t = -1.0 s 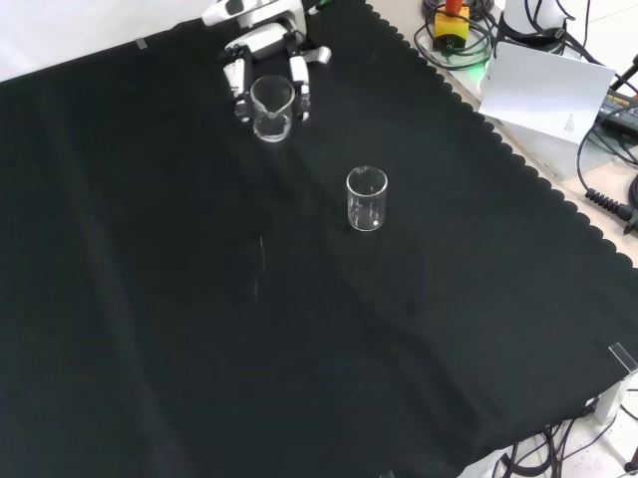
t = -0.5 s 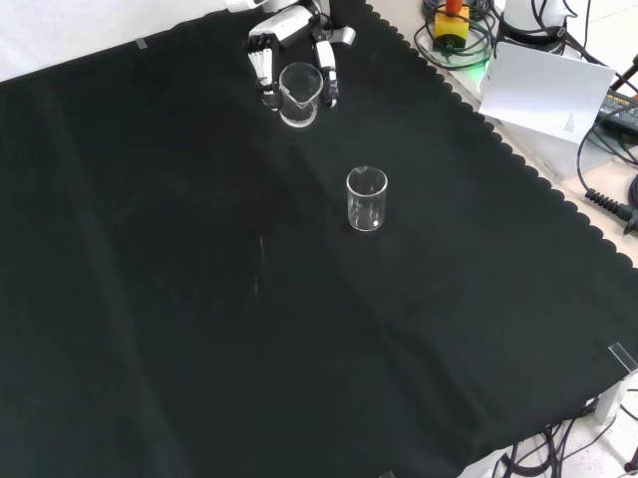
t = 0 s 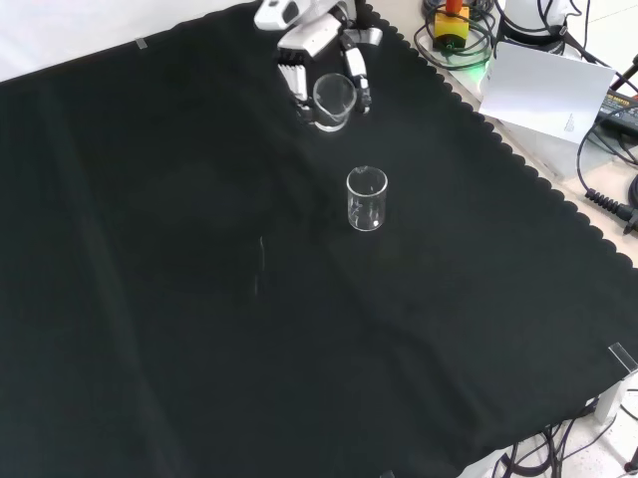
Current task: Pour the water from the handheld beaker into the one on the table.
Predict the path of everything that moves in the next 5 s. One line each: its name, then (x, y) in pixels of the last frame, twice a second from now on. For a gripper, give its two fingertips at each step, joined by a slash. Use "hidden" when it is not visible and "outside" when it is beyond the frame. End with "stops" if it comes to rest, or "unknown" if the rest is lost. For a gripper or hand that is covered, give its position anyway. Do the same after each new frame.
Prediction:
clear glass beaker with spout: (333, 103) (346, 113) (360, 123) (359, 133) (357, 141) (358, 143) (362, 141) (366, 142) (369, 140) stops
white two-finger robot gripper: (308, 121)/(365, 110) (321, 131)/(376, 120) (334, 141)/(388, 129) (334, 150)/(387, 138) (332, 160)/(384, 144) (334, 163)/(386, 144) (337, 162)/(389, 143) (341, 164)/(393, 143) (343, 162)/(395, 140) stops

